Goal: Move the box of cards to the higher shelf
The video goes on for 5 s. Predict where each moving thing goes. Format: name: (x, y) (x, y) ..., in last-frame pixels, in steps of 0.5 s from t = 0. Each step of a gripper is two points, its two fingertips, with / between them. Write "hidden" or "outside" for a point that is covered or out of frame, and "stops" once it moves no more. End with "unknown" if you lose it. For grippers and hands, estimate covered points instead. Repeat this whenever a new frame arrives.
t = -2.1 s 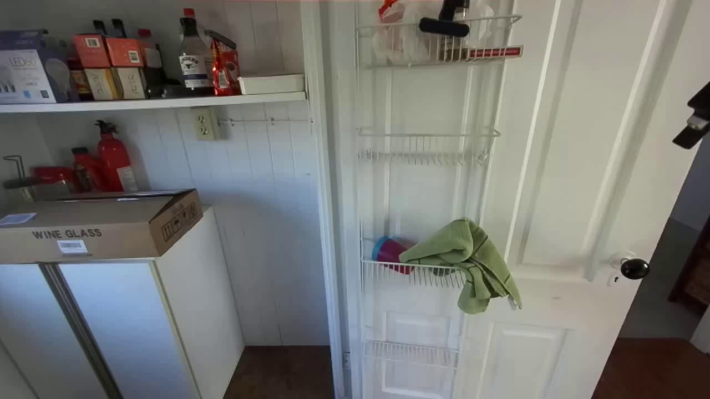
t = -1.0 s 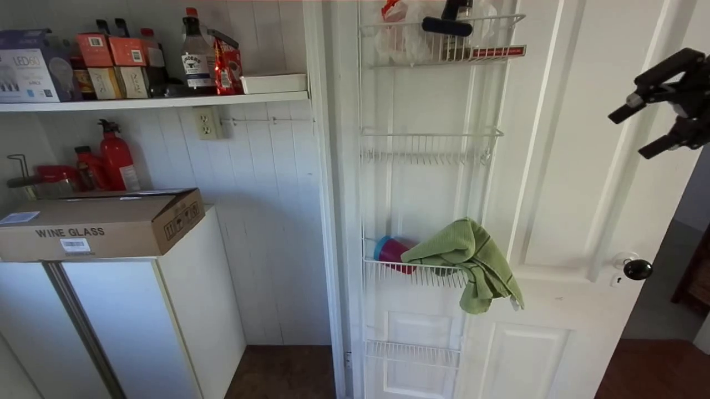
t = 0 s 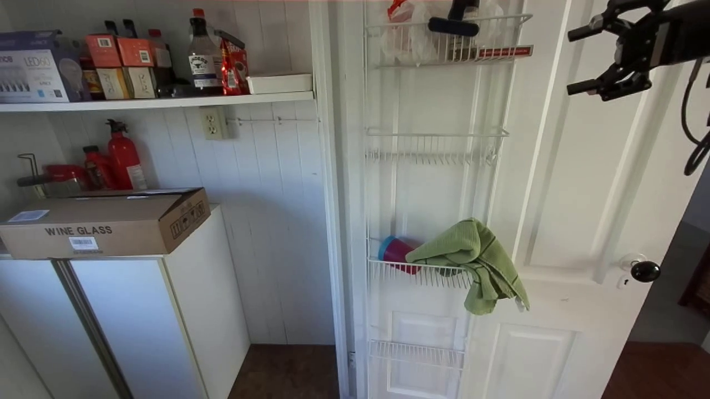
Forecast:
red box of cards: (503, 52) (503, 52) (503, 52) (503, 52) (503, 52) (509, 52) (520, 52) (551, 46) (576, 27) (578, 1) hidden
gripper: (564, 88)/(564, 40) (549, 85)/(551, 36) (530, 89)/(530, 41) (523, 77)/(526, 30) (515, 67)/(516, 45) (519, 58)/(520, 47) (534, 58)/(535, 47) (562, 55)/(564, 44) (586, 35)/(588, 22) (586, 9)/outside outside

